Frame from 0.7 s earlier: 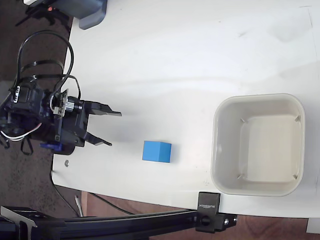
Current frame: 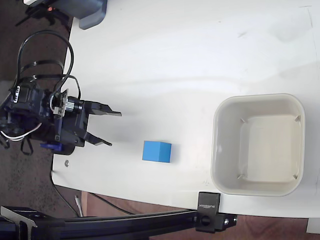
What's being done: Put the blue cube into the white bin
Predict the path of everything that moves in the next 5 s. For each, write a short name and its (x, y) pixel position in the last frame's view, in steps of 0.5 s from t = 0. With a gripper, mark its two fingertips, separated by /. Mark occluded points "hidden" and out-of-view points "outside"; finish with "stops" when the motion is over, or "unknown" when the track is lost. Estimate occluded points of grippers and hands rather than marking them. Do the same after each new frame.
blue cube: (157, 151) (157, 151) (157, 151) (157, 151) (157, 151) (157, 151) (157, 151) (157, 151) (155, 151) (194, 123) (234, 127)
black robot gripper: (121, 115)/(111, 145) (118, 117)/(108, 147) (115, 119)/(104, 150) (111, 121)/(101, 153) (130, 126)/(120, 159) (148, 132)/(138, 165) (158, 135)/(150, 167) (164, 136)/(158, 166) (163, 140)/(160, 163) (203, 109)/(200, 140) (243, 112)/(242, 145)

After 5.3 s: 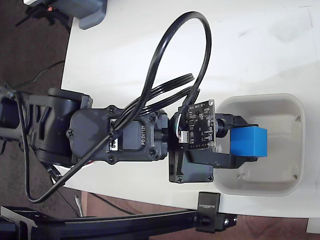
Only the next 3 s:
blue cube: (249, 142) (266, 139) stops
black robot gripper: (258, 126)/(257, 159) (247, 130)/(239, 173) (126, 107)/(114, 145) (132, 113)/(123, 143) (121, 107)/(112, 138) stops

